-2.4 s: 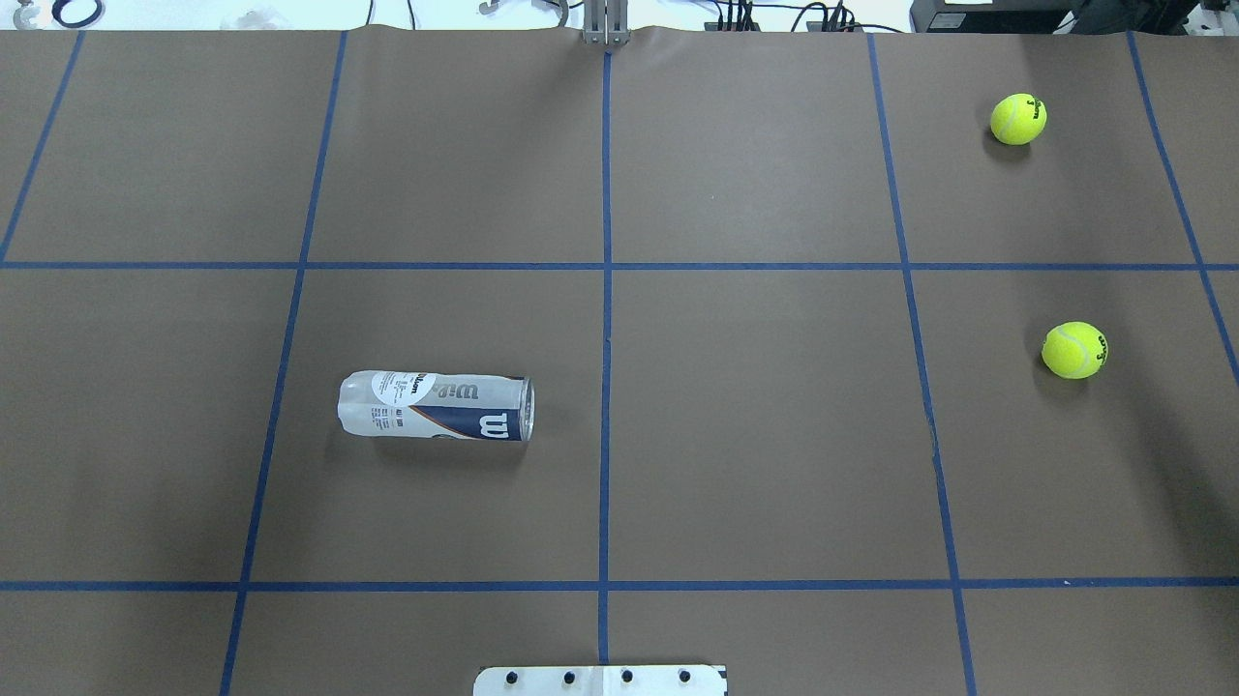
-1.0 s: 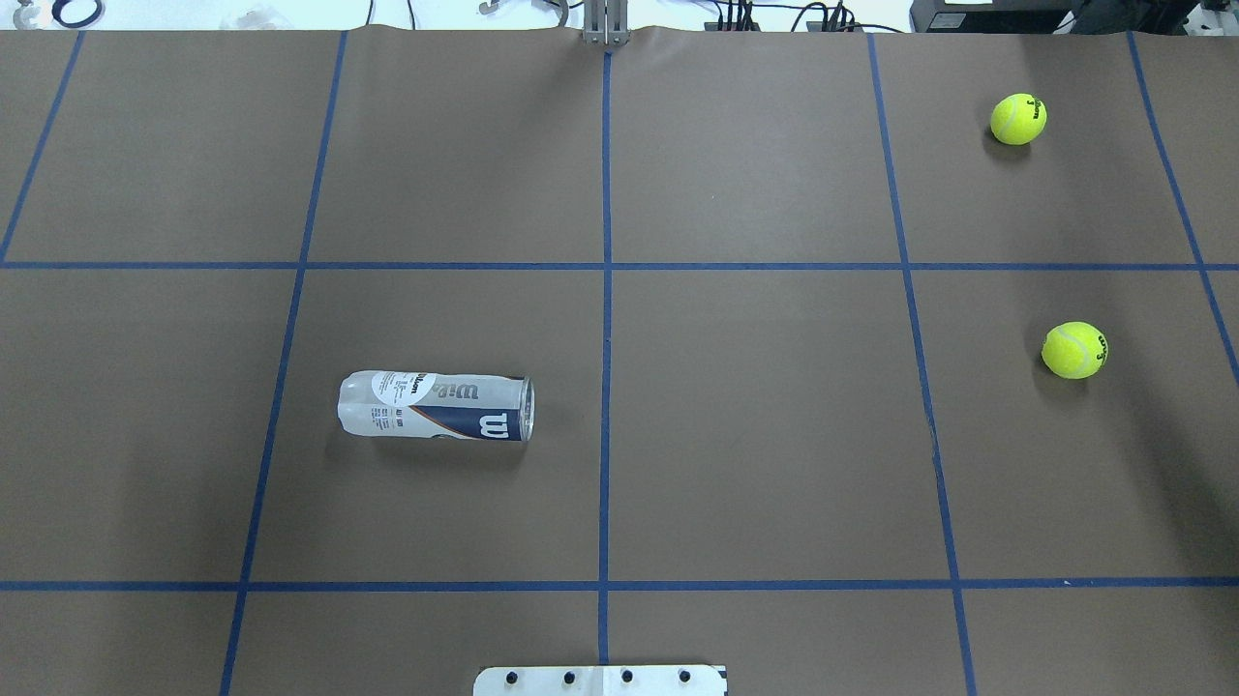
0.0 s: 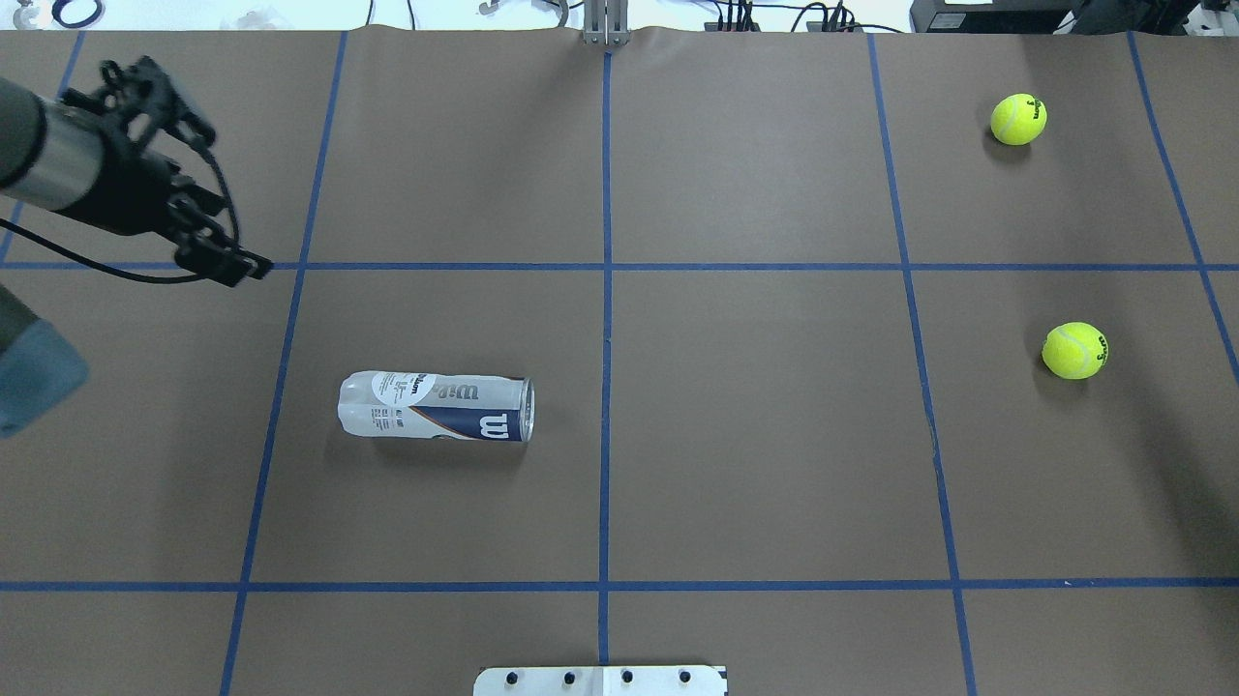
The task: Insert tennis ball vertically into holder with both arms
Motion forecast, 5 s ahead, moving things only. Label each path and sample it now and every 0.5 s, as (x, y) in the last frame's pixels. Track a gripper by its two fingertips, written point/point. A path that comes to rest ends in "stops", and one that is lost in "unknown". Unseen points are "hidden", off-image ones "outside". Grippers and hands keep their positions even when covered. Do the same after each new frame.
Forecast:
robot's left gripper: (221, 217)/(259, 269) (383, 264)/(413, 330) (450, 310)/(464, 382) (495, 331)/(491, 407) (521, 364)/(511, 438) (543, 351)/(534, 424) (535, 353)/(526, 426) (536, 356)/(527, 429) (530, 354)/(521, 429) (517, 359)/(506, 433) (513, 364)/(502, 436)

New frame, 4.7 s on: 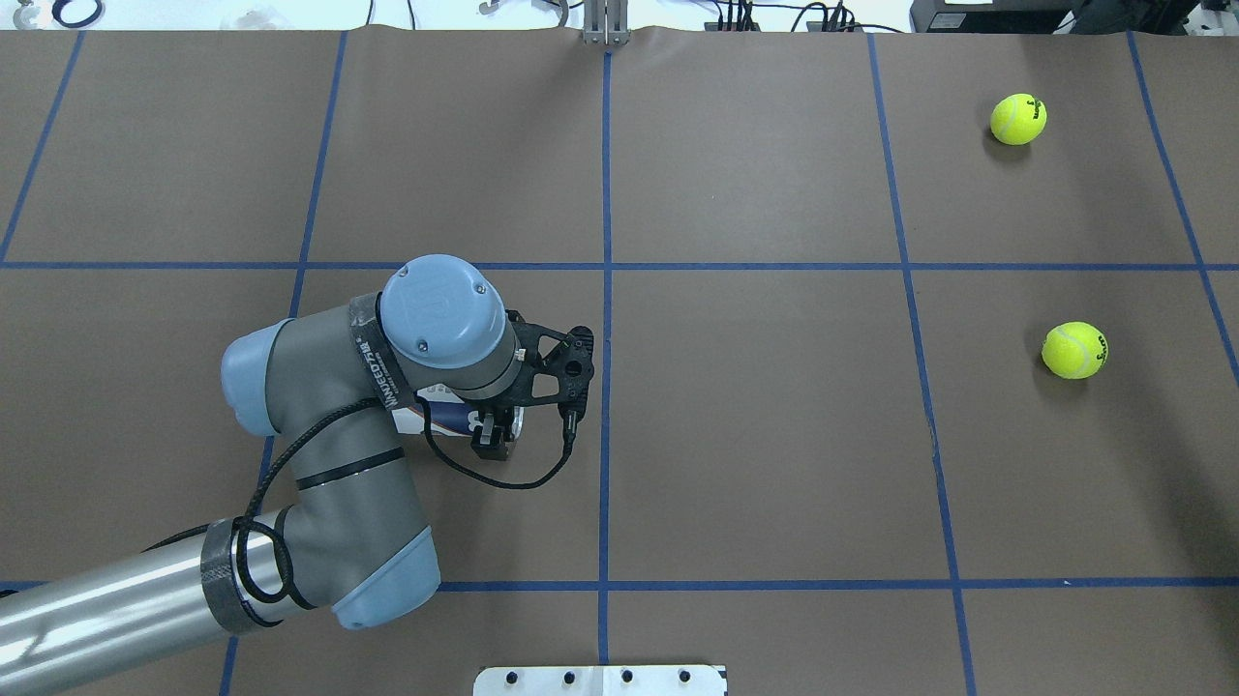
clear tennis ball can: (428, 404) (428, 402) (428, 402) (428, 398) (429, 396) (437, 392) (512, 349) (609, 297) (638, 267) (631, 271) (631, 276)
robot's left gripper: (515, 363)/(503, 435) (513, 365)/(502, 436) (515, 365)/(505, 436) (520, 366)/(511, 436) (521, 370)/(511, 434) (533, 364)/(526, 425) (587, 291)/(596, 361) (646, 216)/(678, 284) (637, 189)/(678, 249) (622, 200)/(662, 257) (621, 203)/(661, 261)
robot's right gripper: outside outside outside outside outside outside outside outside outside (1202, 261)/outside (1121, 325)/(1199, 322)

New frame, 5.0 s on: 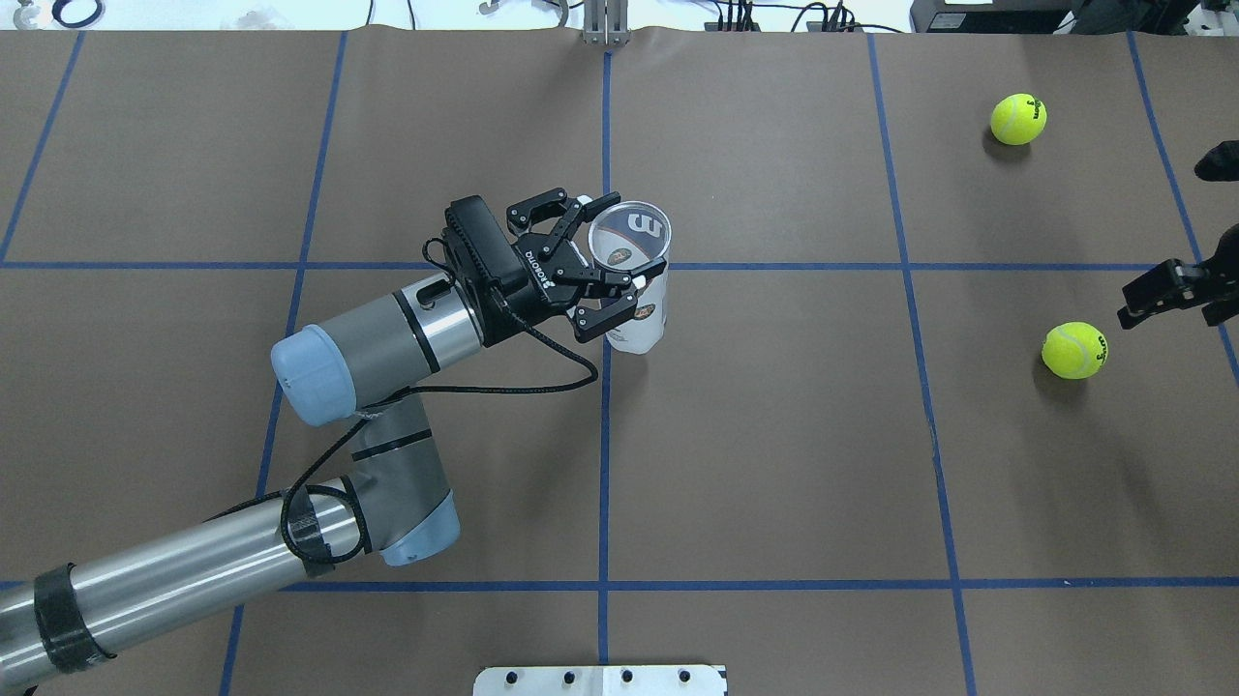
clear tennis ball can: (631, 276) (629, 277) (629, 279) (626, 281) (623, 284) (619, 298) stops
yellow tennis ball: (1074, 350) (1074, 350) (1074, 350) (1064, 344) (1039, 327) (919, 240) (826, 190) (696, 204) (641, 233) (616, 251) (614, 255)
robot's left gripper: (621, 203)/(661, 261) (619, 204)/(660, 262) (617, 205)/(657, 263) (615, 208)/(654, 265) (612, 211)/(652, 268) (608, 227)/(646, 284) stops
robot's right gripper: (1125, 323)/(1203, 321) (1071, 358)/(1142, 353) (1039, 360)/(1108, 354) (1035, 360)/(1097, 355) (1013, 341)/(1063, 340) (885, 242)/(939, 258) (762, 179)/(823, 206) (647, 200)/(709, 231) (588, 230)/(649, 258) (584, 243)/(644, 269) (584, 245)/(644, 272)

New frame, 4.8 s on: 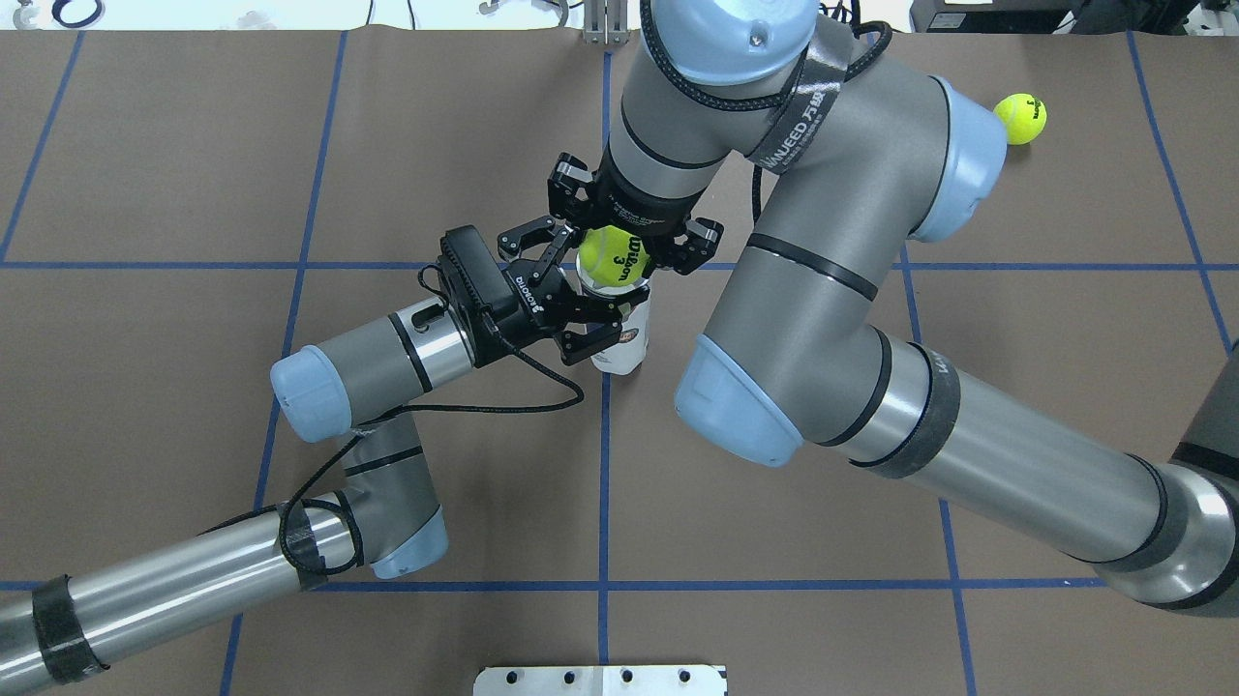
yellow tennis ball: (614, 253) (613, 259) (612, 269) (620, 302) (628, 335) stops
robot's right gripper: (583, 244)/(644, 271) (583, 249)/(644, 275) (582, 256)/(642, 282) (581, 255)/(647, 283) (580, 250)/(664, 286) (700, 201)/(782, 236) (898, 113)/(977, 138) (976, 93)/(1045, 108) (976, 111)/(1041, 125) (983, 125)/(1046, 138) (986, 110)/(1050, 123)

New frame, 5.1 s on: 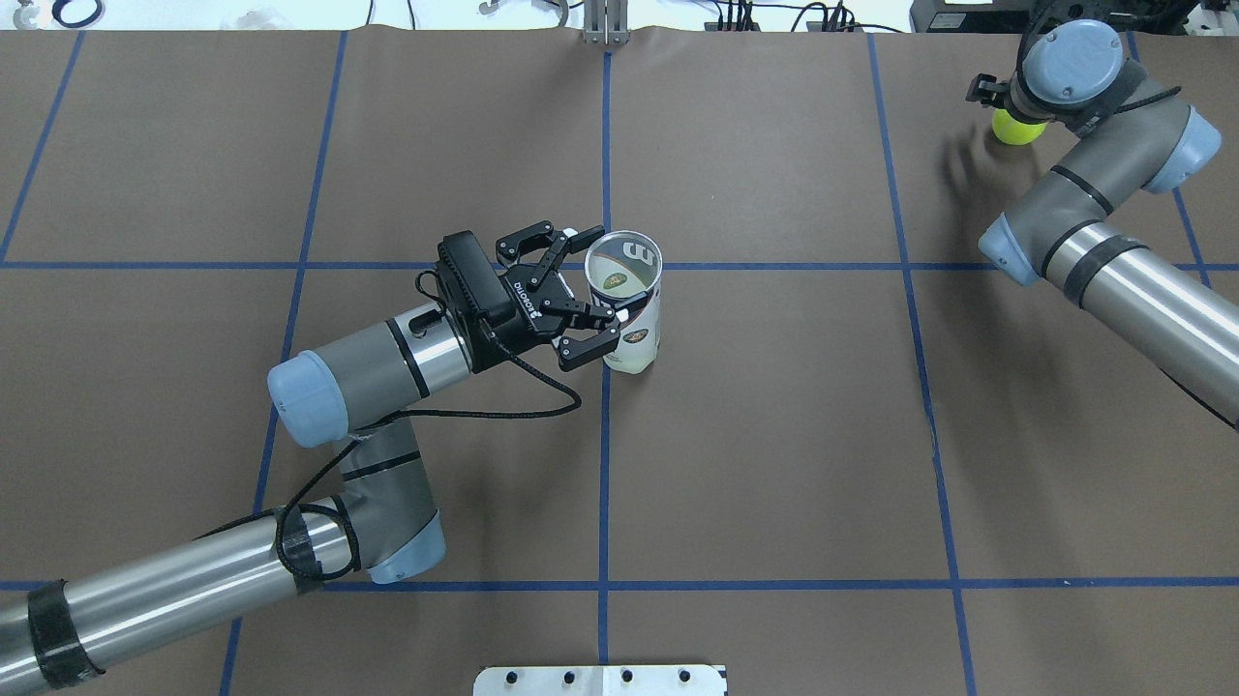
yellow tennis ball: (1018, 120) (1015, 120) (1001, 117) (957, 109) (862, 156) (724, 246) (660, 247) (631, 249) (627, 259) (629, 288) (630, 302)
robot's right gripper: (985, 109)/(1049, 121) (988, 118)/(1044, 129) (989, 116)/(1034, 125) (948, 83)/(995, 100) (823, 159)/(874, 191) (688, 235)/(743, 274) (629, 234)/(685, 273) (608, 229)/(663, 267) (604, 234)/(659, 270) (596, 230)/(672, 280) (600, 232)/(676, 283)

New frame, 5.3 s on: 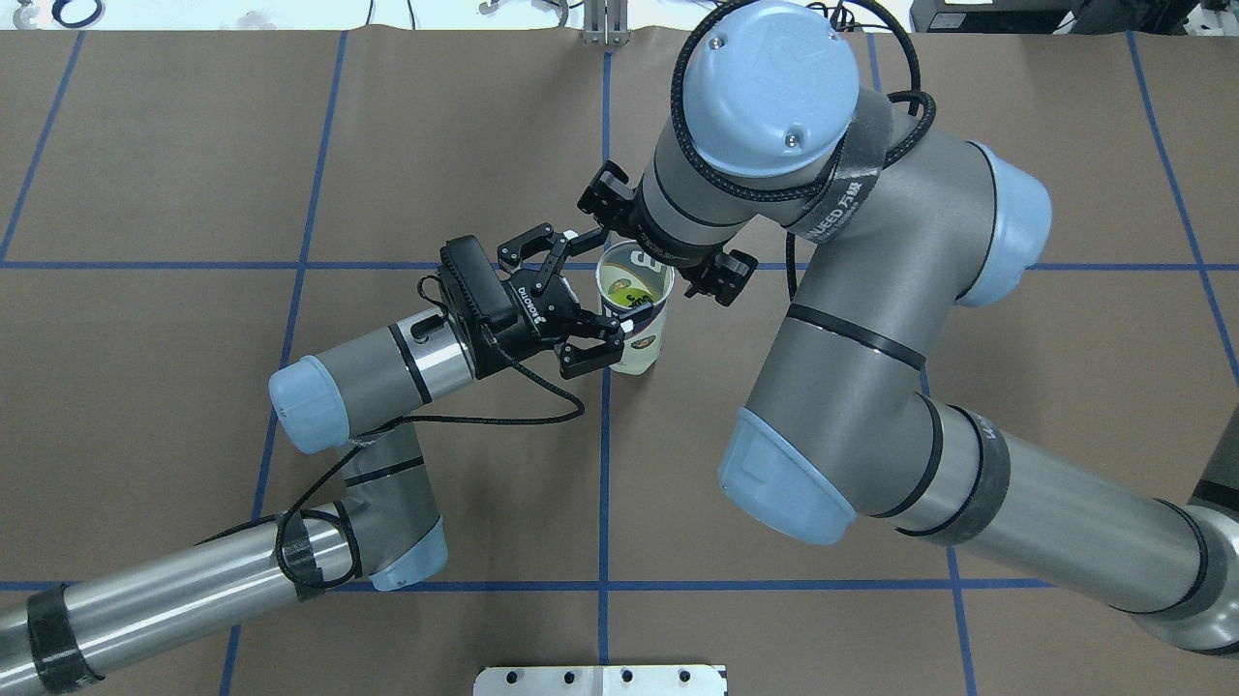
robot's left gripper: (606, 239)/(649, 304) (554, 248)/(597, 319) (424, 217)/(471, 282) (219, 91)/(288, 130) (105, 22)/(184, 49) (10, 65)/(88, 79) outside outside outside outside outside
robot's right gripper: (610, 236)/(687, 288) (637, 225)/(713, 278) (740, 197)/(819, 241) (888, 179)/(974, 199) (986, 156)/(1074, 163) (1078, 156)/(1166, 159) (1165, 162)/outside outside outside outside outside

